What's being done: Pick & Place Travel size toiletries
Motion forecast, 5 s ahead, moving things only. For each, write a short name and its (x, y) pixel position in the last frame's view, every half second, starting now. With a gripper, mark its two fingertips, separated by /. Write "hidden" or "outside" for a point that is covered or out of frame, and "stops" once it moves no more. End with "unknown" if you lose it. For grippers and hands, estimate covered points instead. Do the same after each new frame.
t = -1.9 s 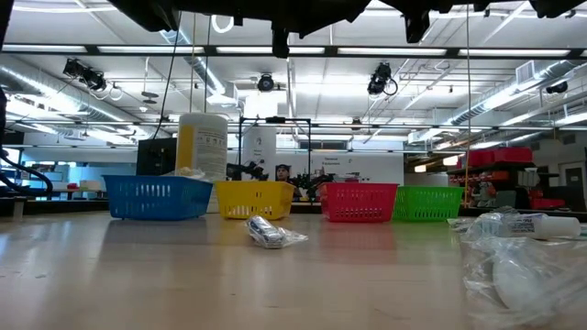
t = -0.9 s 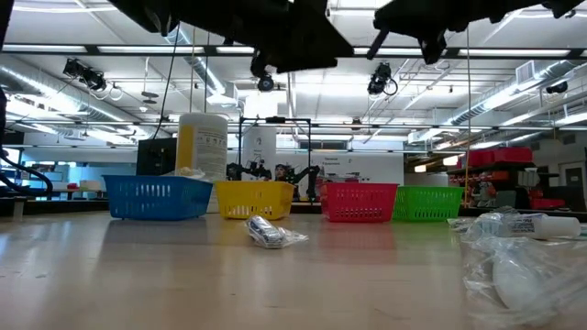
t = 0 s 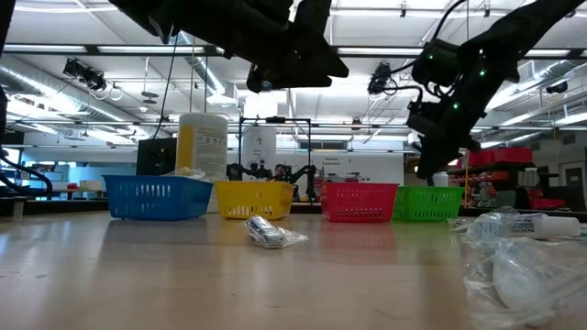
blue toothbrush in clear wrapper: (515, 264) (515, 264) (515, 264) (515, 264) (515, 264) (515, 264) (459, 251) (401, 229) (361, 196) (323, 167) (304, 152)
robot's left gripper: (331, 82)/(347, 73) (330, 84)/(346, 76) (340, 107)/(349, 99) (301, 158)/(296, 154) (301, 157)/(298, 151) (303, 155)/(303, 151) (303, 156)/(303, 150) (333, 119)/(343, 94) (336, 116)/(346, 80) (332, 160)/(345, 116) (322, 173)/(337, 138)
robot's right gripper: (420, 178)/(422, 178) (416, 188)/(421, 188) (406, 165)/(412, 169) (391, 107)/(390, 120) (460, 80)/(436, 107) (502, 179)/(452, 191) (509, 258)/(466, 254) (481, 247)/(465, 246) (446, 200)/(433, 200) (391, 176)/(382, 174) (368, 162)/(361, 159)

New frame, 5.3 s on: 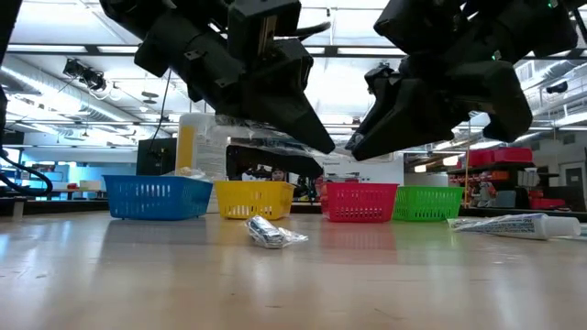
blue toothbrush in clear wrapper: (295, 144) (294, 147) (273, 134) (197, 102) (162, 158) (158, 174) (158, 174) (158, 175) (170, 175) (169, 184) (163, 191)
robot's left gripper: (321, 175)/(332, 151) (329, 168)/(330, 165) (302, 173)/(304, 170) (209, 111)/(211, 110) (173, 164)/(177, 165) (188, 165)/(189, 165) (178, 174)/(188, 176) (178, 177)/(188, 179) (198, 174)/(199, 174) (185, 185)/(186, 185) (187, 187)/(190, 188)
robot's right gripper: (354, 155)/(350, 151) (353, 156)/(345, 151) (382, 191)/(373, 182) (377, 186)/(370, 179) (371, 180)/(365, 175) stops

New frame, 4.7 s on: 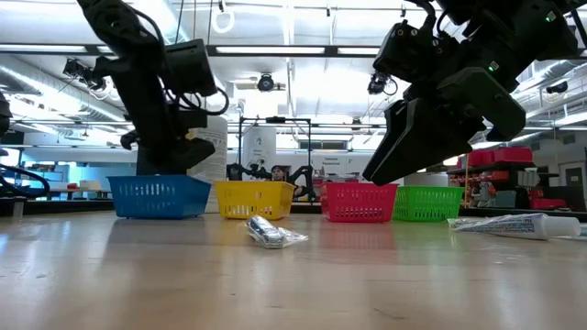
small white tube: hidden hidden hidden hidden hidden hidden hidden (583, 271) (387, 132) (327, 93) (316, 80)
robot's left gripper: (183, 188)/(183, 188) (187, 182)/(195, 184) (182, 148)/(193, 150) (243, 89)/(241, 80) (256, 74)/(254, 60) (259, 77)/(258, 64) (260, 76)/(259, 64) (260, 76)/(259, 64) (273, 67)/(276, 53) (280, 84)/(290, 69) (288, 79)/(295, 68)
robot's right gripper: (374, 182)/(366, 177) (374, 181)/(366, 177) (390, 159)/(381, 160) (394, 132)/(385, 138) outside/(577, 172) outside outside outside (417, 157)/(408, 151) (352, 114)/(352, 107) (341, 99)/(342, 93)

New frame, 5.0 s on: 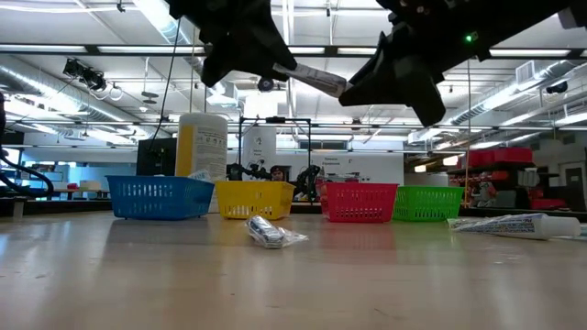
small white tube: (316, 80) (310, 88) (277, 118) (250, 157) (251, 184) hidden hidden hidden hidden hidden hidden
robot's left gripper: (288, 79)/(295, 68) (288, 78)/(289, 77) (281, 95)/(281, 94) (240, 144)/(242, 144) (241, 182)/(245, 181) (264, 151)/(274, 149) (276, 96)/(281, 90) (269, 93)/(268, 85) (272, 150)/(260, 144) (270, 210)/(235, 232) (284, 223)/(245, 244)
robot's right gripper: (341, 99)/(342, 93) (332, 110)/(332, 104) (358, 162)/(358, 153) (357, 161)/(357, 152) (355, 161)/(356, 152) (354, 166)/(353, 161) (388, 184)/(389, 184) (425, 178)/(423, 184) (403, 153)/(398, 162) (399, 156)/(394, 163) (400, 157)/(394, 163)

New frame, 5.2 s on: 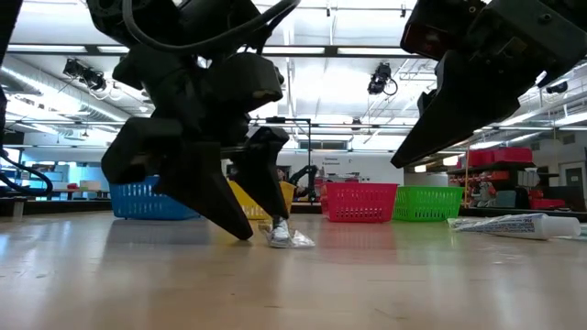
nail clipper in clear wrapper: (283, 235) (278, 228) (306, 222) (328, 199) (340, 171) (336, 161) (342, 164) (361, 166) hidden hidden hidden
robot's left gripper: (284, 224)/(246, 242) (267, 240)/(257, 244) (268, 239)/(268, 239) (293, 203)/(293, 203) (328, 147)/(328, 147) (333, 136)/(333, 136) (332, 134)/(332, 136) (321, 128)/(325, 138) (336, 138)/(344, 142) (339, 139)/(347, 140) (344, 140)/(352, 139)
robot's right gripper: (400, 157)/(394, 163) (399, 156)/(394, 162) (399, 156)/(394, 162) (386, 155)/(386, 164) (339, 152)/(348, 170) (331, 139)/(333, 149) (337, 155)/(338, 158) (361, 174)/(362, 176) (364, 152)/(366, 153) (362, 179)/(366, 180) (406, 148)/(409, 154)

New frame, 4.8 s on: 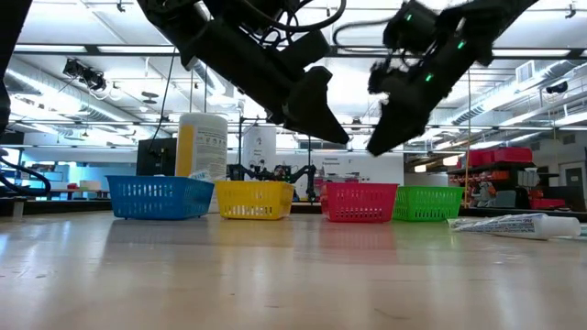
white printed toothpaste tube: (519, 225) (519, 225) (518, 224) (517, 221) (522, 225) (523, 226) (508, 226) (506, 226) (504, 226) (495, 226) (490, 226)
green toothbrush in clear wrapper: (581, 233) (581, 233) (581, 233) (581, 233) (581, 233) (581, 233) (579, 233) (579, 232) (578, 232) (531, 176) (470, 69)
robot's left gripper: (339, 139)/(347, 140) (350, 136)/(358, 133) (355, 126)/(363, 122) (355, 127)/(363, 123) (355, 127)/(363, 123) (355, 127)/(363, 122) (355, 127)/(363, 122) (355, 127)/(363, 122) (355, 127)/(363, 122) (360, 116)/(372, 104) (359, 60)/(368, 45)
robot's right gripper: (368, 153)/(373, 156) (452, 163)/(454, 169) (509, 188)/(506, 191) (515, 224)/(515, 221) (533, 227)/(529, 224) outside outside outside outside outside/(585, 209) (474, 68)/(473, 69)

